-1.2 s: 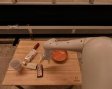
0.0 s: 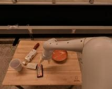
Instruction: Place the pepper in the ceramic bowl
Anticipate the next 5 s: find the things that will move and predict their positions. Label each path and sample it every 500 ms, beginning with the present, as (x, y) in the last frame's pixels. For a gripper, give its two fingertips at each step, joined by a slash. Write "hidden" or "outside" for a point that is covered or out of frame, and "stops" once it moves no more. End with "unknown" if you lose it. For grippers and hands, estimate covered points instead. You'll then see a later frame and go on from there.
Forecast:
robot's right gripper: (39, 63)/(49, 63) (39, 63)/(49, 63) (39, 63)/(49, 63) (39, 63)/(49, 63) (37, 59)/(47, 59) (34, 51)/(43, 50) (32, 48)/(41, 47) (29, 47)/(37, 45) (30, 46)/(38, 45) (30, 48)/(38, 46) (31, 48)/(38, 47)

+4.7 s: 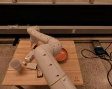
dark red pepper: (36, 46) (36, 46) (35, 46) (36, 46) (38, 46) (43, 47) (50, 49) (55, 51) (58, 52) (59, 55) (59, 55)
robot's right gripper: (30, 48)/(38, 46) (30, 49)/(38, 47) (33, 49)/(37, 48) (35, 48)/(35, 47) (37, 47)/(38, 47) (42, 48)/(43, 47) (49, 49)/(50, 49) (51, 51)/(57, 52) (52, 52)/(62, 53) (52, 52)/(63, 53) (50, 50)/(61, 49)

